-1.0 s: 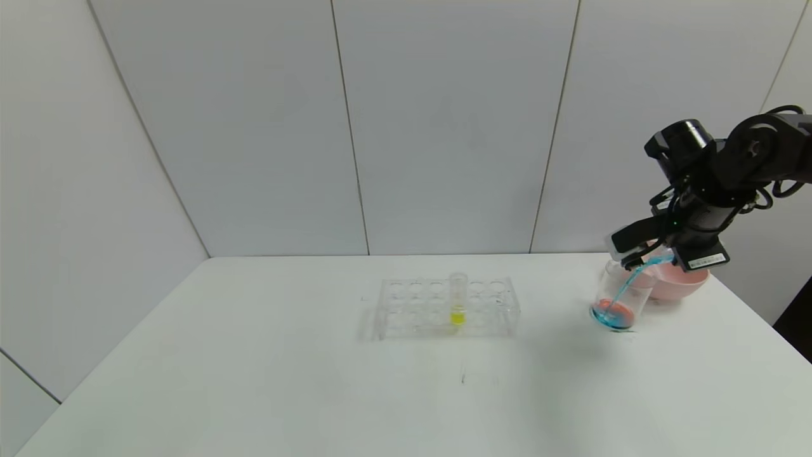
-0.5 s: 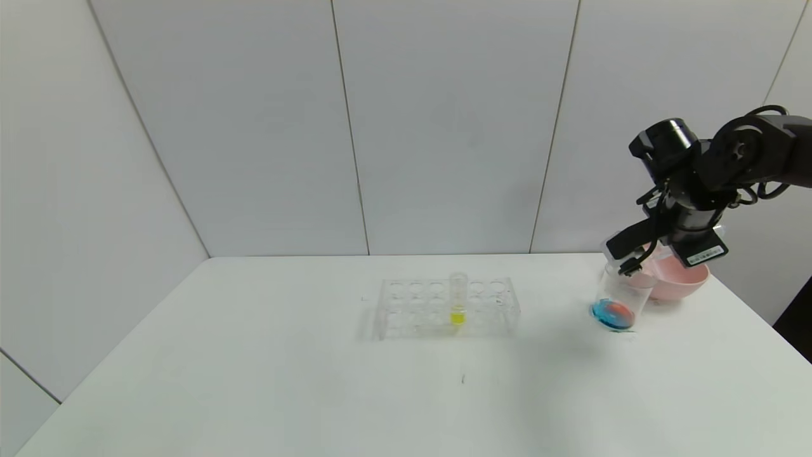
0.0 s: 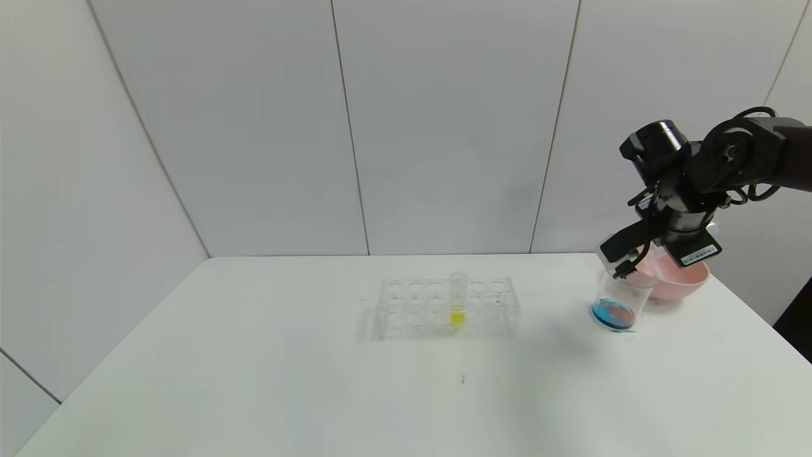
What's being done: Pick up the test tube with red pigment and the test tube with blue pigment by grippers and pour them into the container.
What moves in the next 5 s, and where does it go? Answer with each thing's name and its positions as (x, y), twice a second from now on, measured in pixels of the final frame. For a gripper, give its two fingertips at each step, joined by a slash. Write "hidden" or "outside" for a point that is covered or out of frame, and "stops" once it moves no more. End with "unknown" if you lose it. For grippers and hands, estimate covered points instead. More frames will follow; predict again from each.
clear test tube with blue pigment: (680, 244) (671, 256) (662, 269) (658, 285) (656, 260) (689, 251) (691, 246) (691, 241) (685, 245) (665, 272) (664, 274)
robot's right gripper: (673, 251)/(663, 238) (670, 250)/(661, 237) (644, 272)/(641, 258) (650, 279)/(651, 268) (658, 243)/(666, 236) (699, 243)/(712, 238) (702, 236)/(716, 233) (698, 220)/(712, 220) (688, 229)/(701, 229) (671, 226)/(706, 225) (610, 208)/(654, 207)

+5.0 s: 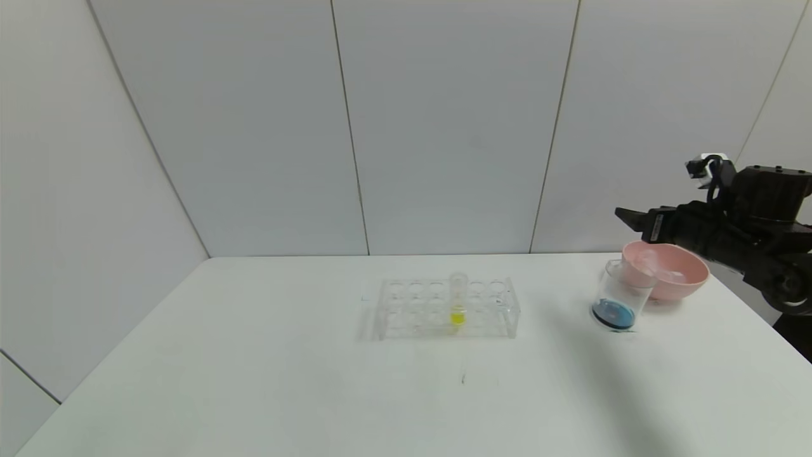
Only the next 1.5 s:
robot's right gripper: (610, 208)/(654, 207) (617, 204)/(676, 201) (711, 226)/(786, 224) outside

